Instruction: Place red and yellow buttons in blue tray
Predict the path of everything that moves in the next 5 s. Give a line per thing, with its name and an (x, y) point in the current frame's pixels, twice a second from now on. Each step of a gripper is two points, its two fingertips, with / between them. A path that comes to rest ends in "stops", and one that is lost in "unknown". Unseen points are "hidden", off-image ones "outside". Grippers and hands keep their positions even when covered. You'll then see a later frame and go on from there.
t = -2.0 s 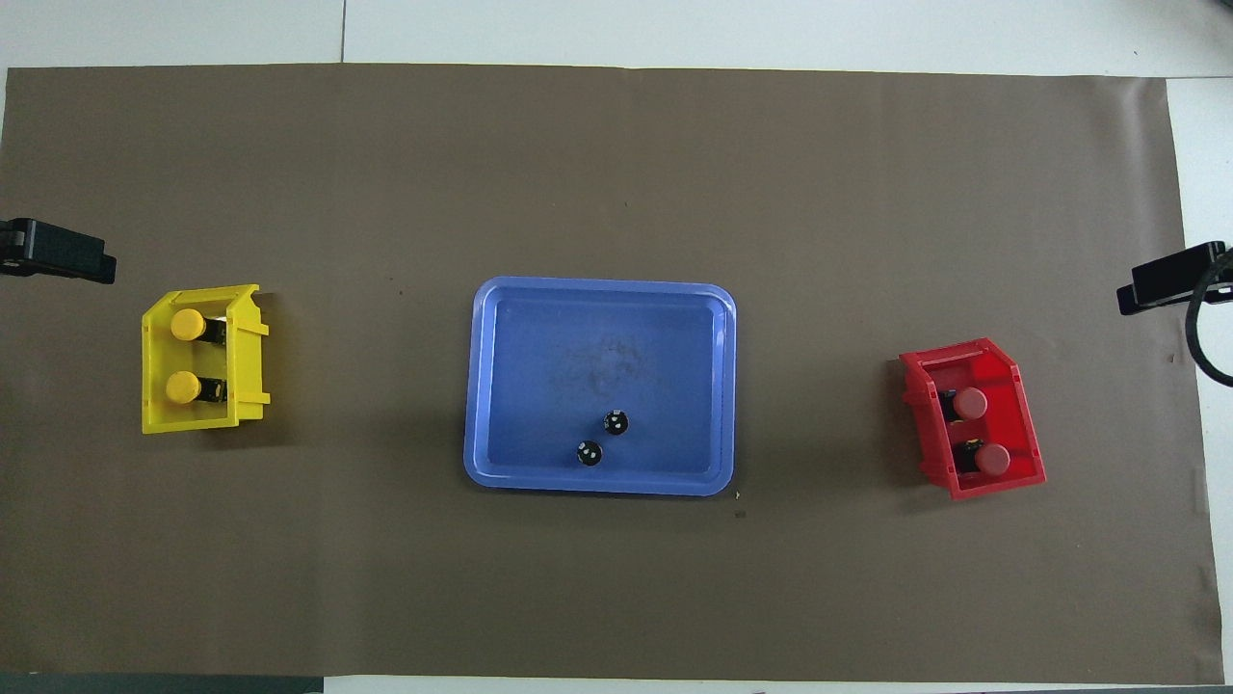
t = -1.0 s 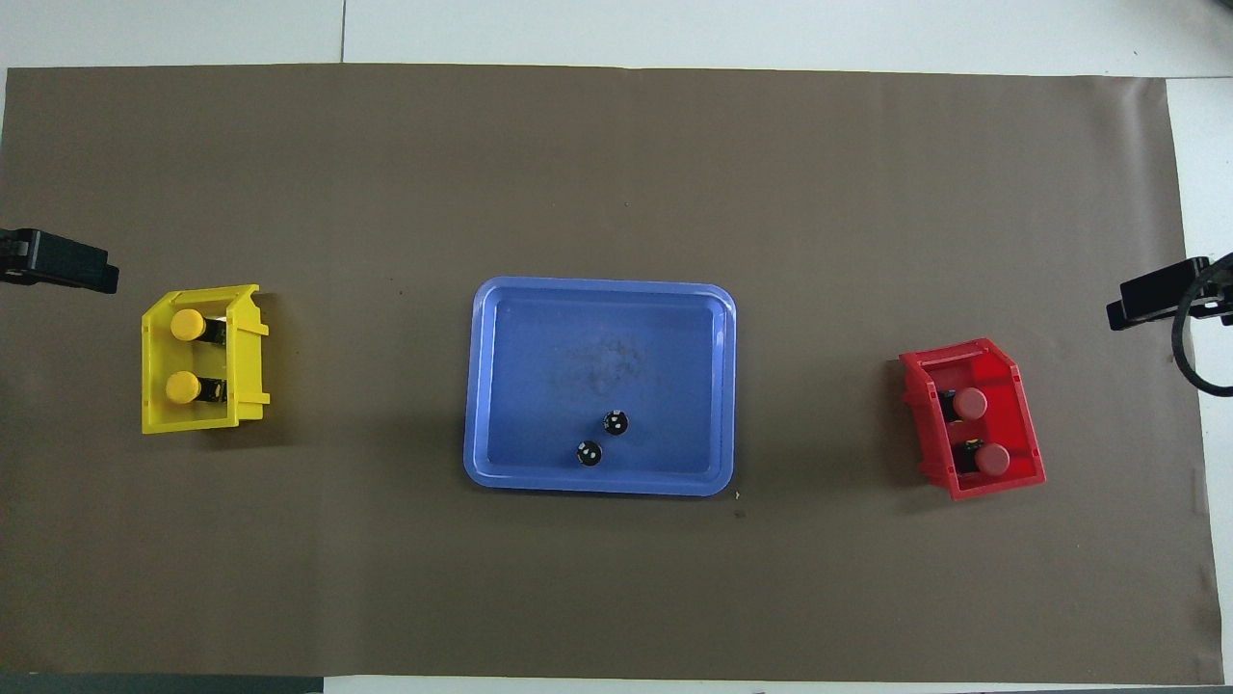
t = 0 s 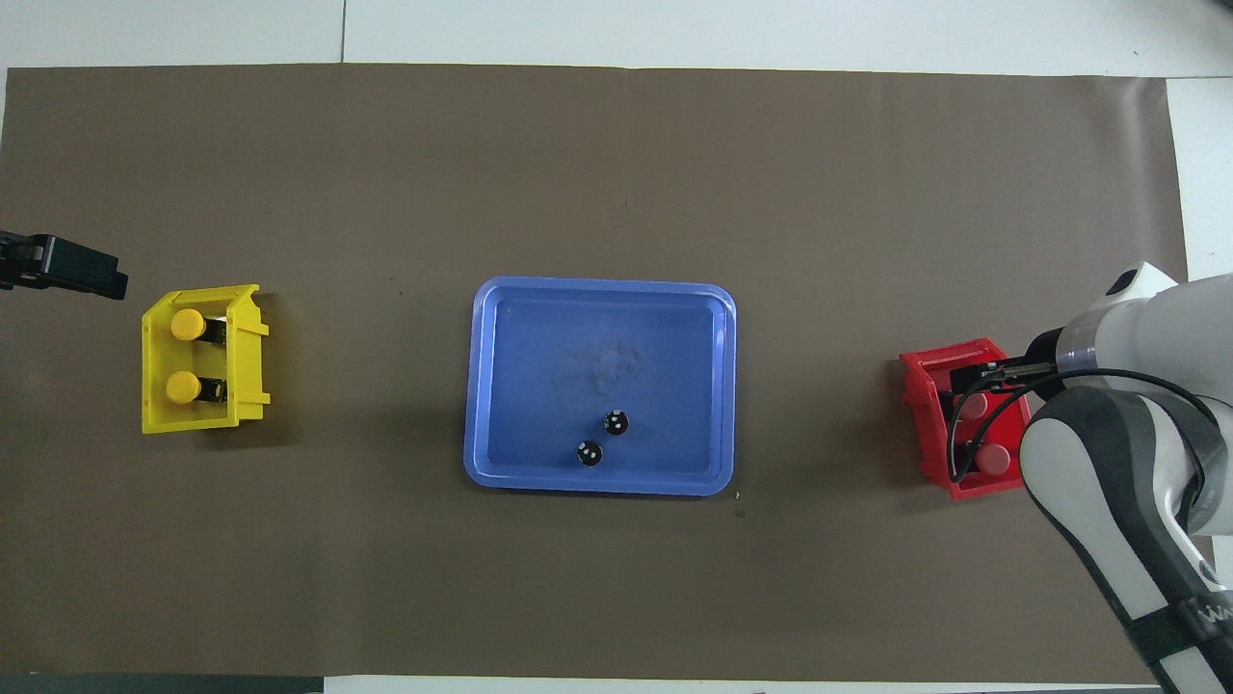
red button: (963, 403) (963, 403) (963, 403) (963, 403) (963, 403) (967, 402) (992, 381) (973, 324) hidden hidden hidden
robot's left gripper: (112, 285)/(7, 277) (116, 288)/(11, 280) (109, 294)/(6, 286) (107, 298)/(4, 290) (113, 307)/(11, 299) (114, 309)/(12, 301) (140, 294)/(47, 290) (180, 284)/(119, 284) (209, 306)/(155, 307) (209, 313)/(163, 314) (199, 317)/(167, 318)
robot's right gripper: (1019, 378)/(956, 384) (1001, 382)/(949, 387) (999, 383)/(949, 389) (995, 391)/(947, 399) (991, 394)/(946, 402) (984, 396)/(954, 401) (1041, 372)/(1008, 379) (938, 296)/(899, 302) (687, 308)/(652, 307) (645, 325)/(613, 323) (641, 345)/(610, 343)

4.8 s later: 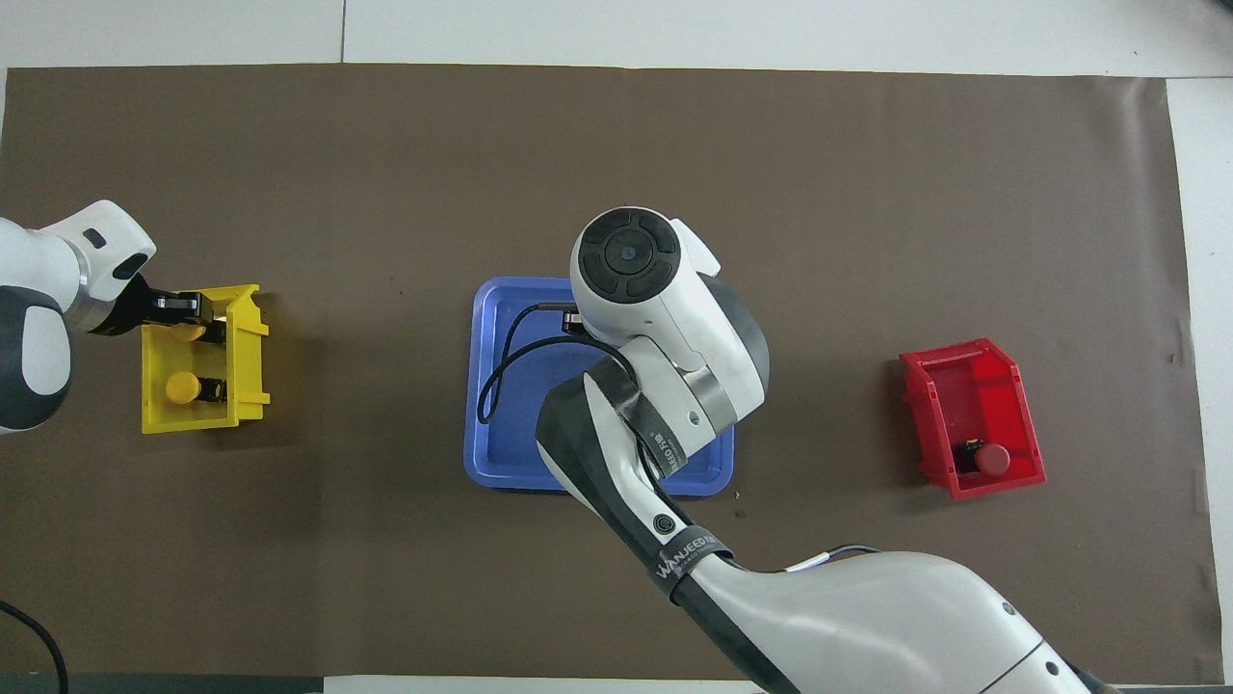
red button: (984, 457) (984, 457) (984, 457) hidden (984, 457) (984, 457) (984, 457) (984, 457) (984, 457) (995, 450) (992, 403)
yellow button: (197, 326) (193, 324) (198, 294) (444, 322) (533, 338) (555, 341) stops
robot's left gripper: (205, 315)/(168, 316) (191, 311)/(158, 312) (185, 260)/(144, 263) (471, 303)/(435, 309) (547, 323)/(514, 329) (567, 326)/(535, 332) (576, 317)/(525, 327) (478, 279)/(395, 290) (276, 262)/(178, 259) (132, 286)/(30, 275) (124, 287)/(23, 276)
robot's right gripper: (644, 338)/(612, 335) (642, 348)/(609, 346) (687, 308)/(631, 306) (940, 342)/(878, 349) (1021, 415)/(967, 426) (1017, 427)/(967, 440) (1015, 440)/(969, 454) (1011, 446)/(968, 460) (1006, 454)/(966, 466) (1004, 454)/(975, 463) (1045, 395)/(1013, 406)

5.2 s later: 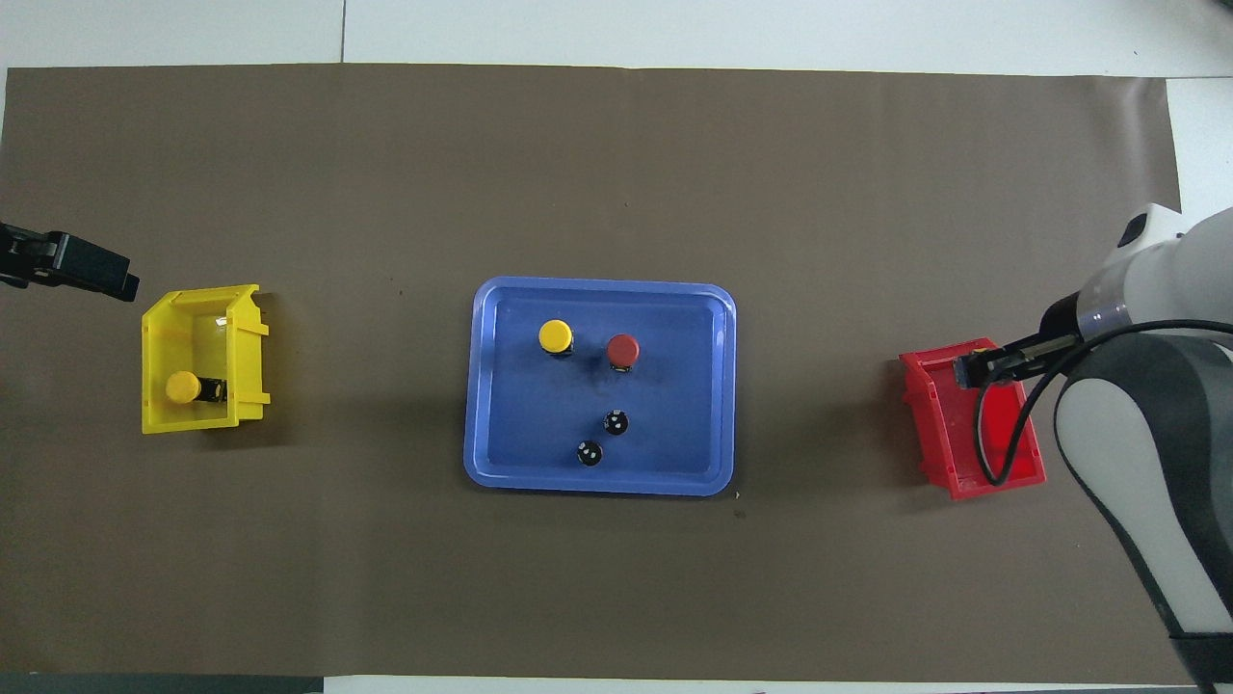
red button: (984, 370) (767, 314) (701, 317) (685, 330) (685, 342) stops
yellow button: (195, 387) (195, 387) (195, 387) (195, 387) (195, 387) (195, 387) (195, 387) (195, 387) (226, 372) (309, 330) (438, 334)
robot's left gripper: (124, 287)/(23, 276) (124, 288)/(23, 277) (122, 290)/(22, 280) (123, 312)/(28, 307) (166, 338)/(96, 338) (191, 372)/(132, 376) (205, 376)/(148, 381) (207, 381)/(159, 386) (183, 371)/(150, 374) (260, 306)/(223, 312) (466, 323)/(432, 330)
robot's right gripper: (985, 356)/(950, 364) (779, 310)/(745, 310) (717, 319)/(685, 318) (708, 330)/(677, 330) (701, 345)/(671, 347) (738, 323)/(675, 324) (931, 261)/(842, 250) (1177, 281)/(1068, 270) outside/(1145, 297) outside/(1171, 309) outside/(1166, 314)

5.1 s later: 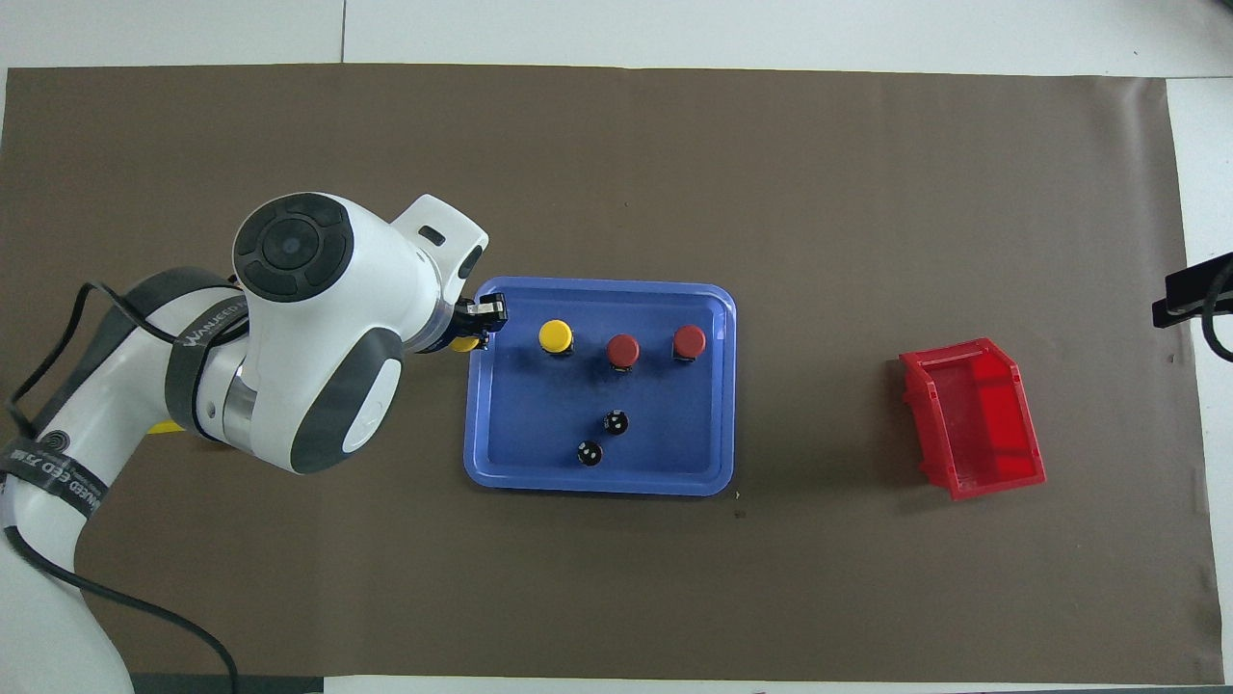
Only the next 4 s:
yellow button: (468, 337) (496, 349) stops
robot's left gripper: (478, 326)/(445, 333) (506, 340)/(475, 345) (516, 343)/(486, 349) (524, 337)/(478, 345) (458, 313)/(397, 324) (269, 264)/(175, 275) (130, 286)/(32, 300) (73, 323)/outside unknown

